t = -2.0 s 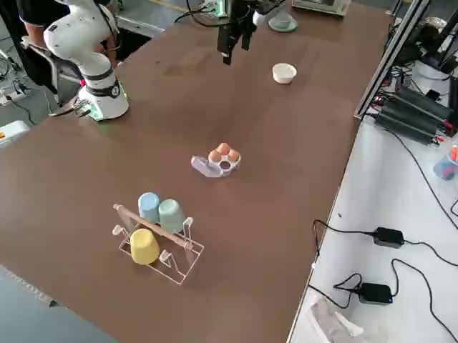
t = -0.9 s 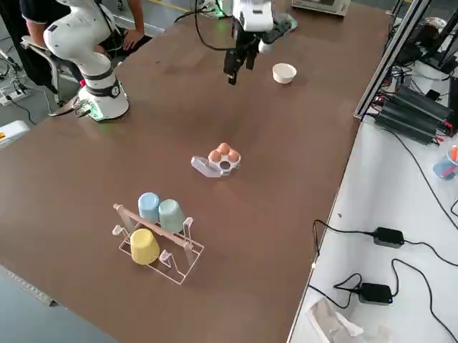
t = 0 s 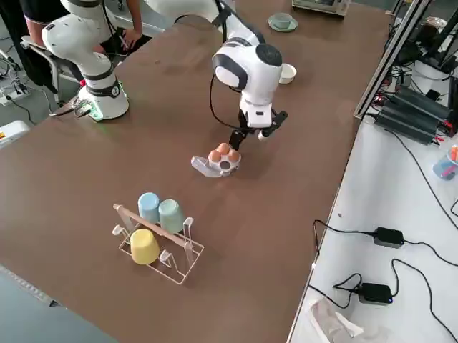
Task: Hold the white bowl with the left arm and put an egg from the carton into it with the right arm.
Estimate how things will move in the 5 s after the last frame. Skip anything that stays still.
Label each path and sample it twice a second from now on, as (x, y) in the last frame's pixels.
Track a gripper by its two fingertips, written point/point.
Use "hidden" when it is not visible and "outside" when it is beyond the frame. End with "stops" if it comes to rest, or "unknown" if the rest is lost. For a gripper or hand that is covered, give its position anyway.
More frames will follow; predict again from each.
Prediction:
left gripper: (233, 149)/(241, 139) (230, 153)/(238, 143) (227, 158)/(235, 148) (224, 161)/(233, 151) (223, 161)/(233, 151) (223, 161)/(233, 151) (223, 161)/(233, 151) (225, 161)/(234, 152) (227, 161)/(235, 152) (229, 161)/(236, 152) (231, 160)/(238, 151)
right gripper: outside outside outside (290, 62)/(305, 71) (287, 62)/(302, 72) (283, 63)/(299, 73) (281, 63)/(297, 74) (280, 63)/(296, 74) stops

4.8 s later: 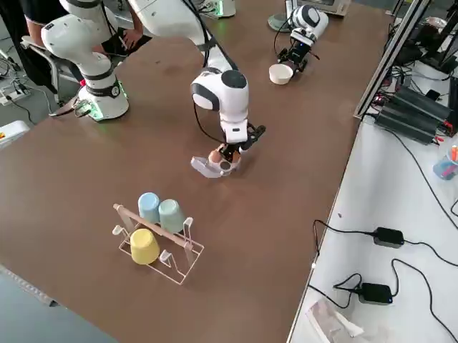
brown egg: (234, 156) (236, 153) (238, 150) (248, 131) (263, 102) (271, 84) (276, 69) (279, 68) (280, 71) hidden hidden
left gripper: (230, 161)/(237, 152) (232, 158)/(239, 149) (234, 155)/(240, 146) (245, 137)/(251, 128) (261, 109)/(267, 99) (268, 90)/(275, 82) (272, 73)/(281, 67) (274, 71)/(283, 65) (274, 71)/(284, 67) (272, 82)/(280, 78) (270, 94)/(276, 91)

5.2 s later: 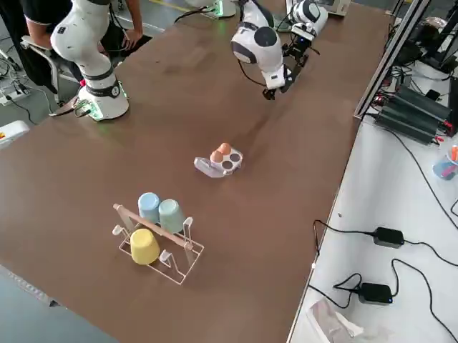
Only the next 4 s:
left gripper: (269, 99)/(274, 96) (248, 112)/(253, 105) (229, 107)/(238, 94) (223, 95)/(235, 79) (223, 87)/(238, 70) (224, 79)/(240, 62) stops
right gripper: (281, 58)/(298, 69) (296, 41)/(313, 50) (310, 20)/(329, 27) outside outside outside outside outside outside

